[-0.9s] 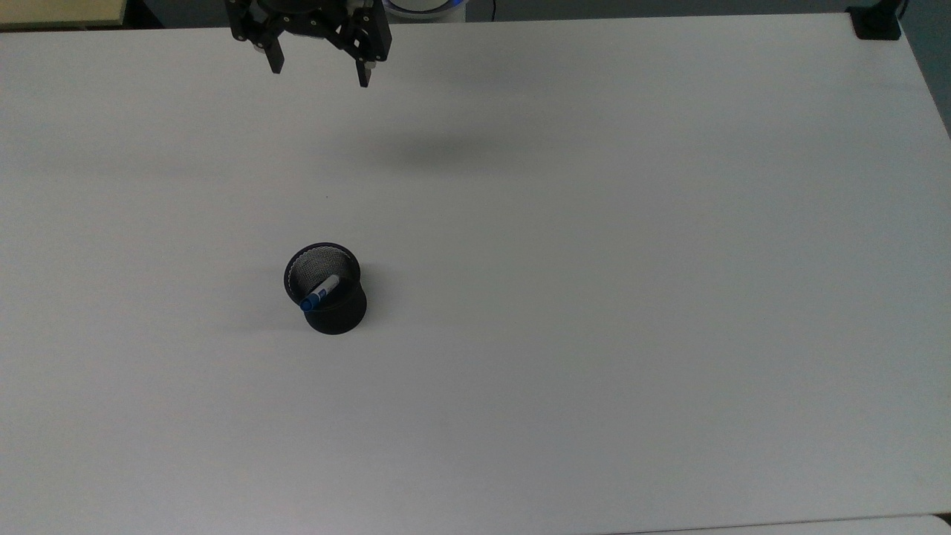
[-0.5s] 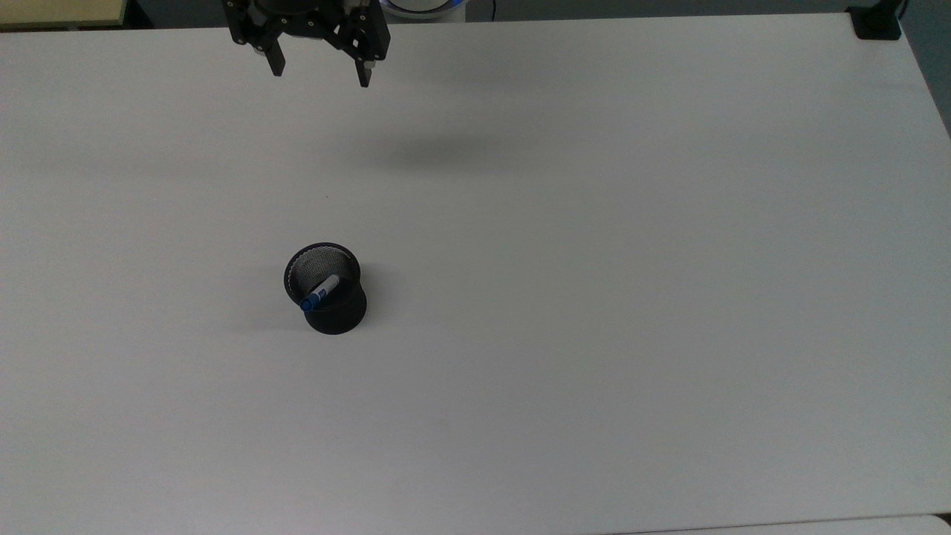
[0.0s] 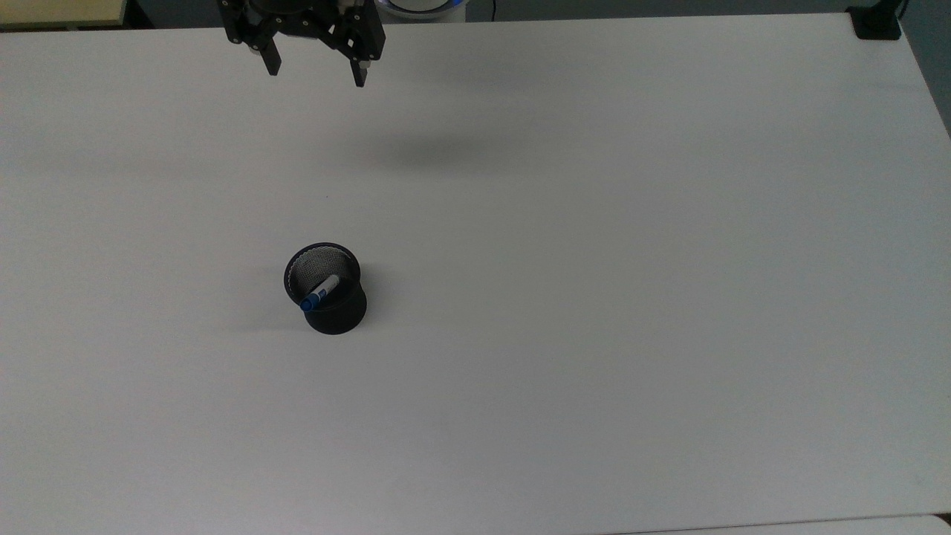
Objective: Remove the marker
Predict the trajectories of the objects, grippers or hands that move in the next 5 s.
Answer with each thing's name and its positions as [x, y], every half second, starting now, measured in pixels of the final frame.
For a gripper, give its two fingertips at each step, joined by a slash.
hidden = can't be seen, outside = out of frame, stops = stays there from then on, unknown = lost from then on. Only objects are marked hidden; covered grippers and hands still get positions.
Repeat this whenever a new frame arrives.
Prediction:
blue and white marker: [322, 291] [322, 291] [322, 291] [322, 291] [322, 291] [322, 291] [322, 291] [316, 289] [302, 280] [340, 246] [437, 257]
gripper: [279, 71]/[357, 80] [281, 73]/[359, 82] [270, 125]/[349, 135] [262, 219]/[335, 231] [276, 278]/[334, 289] [280, 290]/[333, 300] [292, 310]/[316, 314] [296, 312]/[309, 314] [268, 288]/[283, 290] [318, 248]/[334, 249] [472, 274]/[486, 274]

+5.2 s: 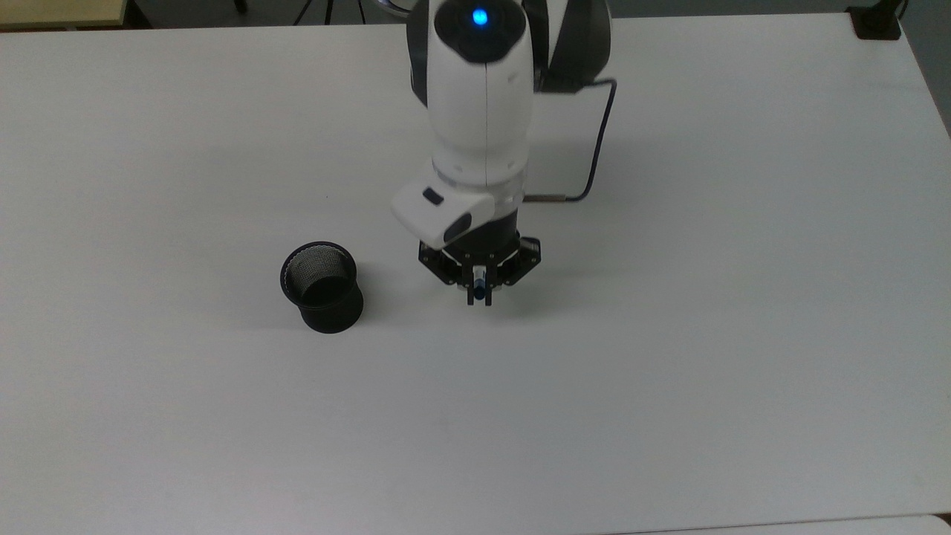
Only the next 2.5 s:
blue and white marker: [480, 262] [481, 272] [473, 279] stops
gripper: [475, 298]/[488, 299] [480, 318]/[492, 318] [473, 322]/[499, 322] [425, 243]/[494, 246] [363, 63]/[443, 64] [310, 62]/[387, 65]

